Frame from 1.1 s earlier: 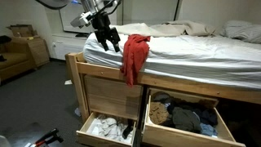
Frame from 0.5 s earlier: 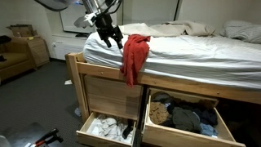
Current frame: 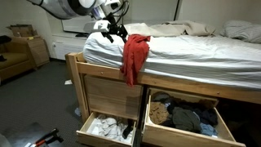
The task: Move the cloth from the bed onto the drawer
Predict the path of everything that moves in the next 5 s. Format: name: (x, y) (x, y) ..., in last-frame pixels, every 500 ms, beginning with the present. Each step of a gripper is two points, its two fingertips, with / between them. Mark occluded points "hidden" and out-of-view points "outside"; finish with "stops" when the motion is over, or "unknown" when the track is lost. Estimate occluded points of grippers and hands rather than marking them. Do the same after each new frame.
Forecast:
red cloth: (135, 57) (135, 57) (135, 57) (135, 57) (135, 57) (135, 57) (135, 62) (136, 67) (152, 83) (161, 85) (169, 86)
robot gripper: (113, 42)/(126, 42) (117, 44)/(128, 45) (128, 47)/(137, 49) (129, 47)/(137, 49) (130, 52)/(137, 54) (132, 54)/(135, 55) (136, 57)/(138, 57) (142, 58)/(143, 58) (161, 45)/(163, 45) (173, 50)/(175, 50) (183, 59)/(185, 59)

